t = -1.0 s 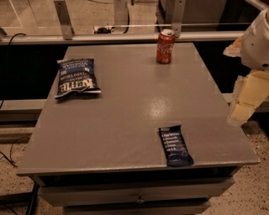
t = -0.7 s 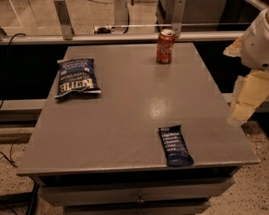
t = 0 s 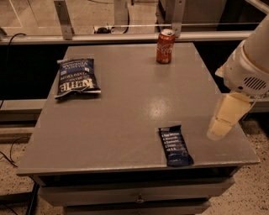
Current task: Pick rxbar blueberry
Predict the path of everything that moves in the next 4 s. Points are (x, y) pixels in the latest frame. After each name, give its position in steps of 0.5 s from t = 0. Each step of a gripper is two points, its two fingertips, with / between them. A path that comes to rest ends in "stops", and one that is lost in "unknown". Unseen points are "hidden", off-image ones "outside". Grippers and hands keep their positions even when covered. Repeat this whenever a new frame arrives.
dark blue rxbar blueberry bar: (175, 146) (175, 146) (175, 146) (175, 146) (174, 147) (173, 147) (170, 140) (162, 125) (156, 108)
robot gripper: (213, 137)/(217, 73) (193, 148)/(207, 90) (173, 158)/(192, 107) (162, 161)/(180, 117) (160, 157)/(173, 130) (161, 150)/(169, 139) (160, 142)/(165, 134) (154, 126)/(159, 119) (151, 110)/(155, 102)

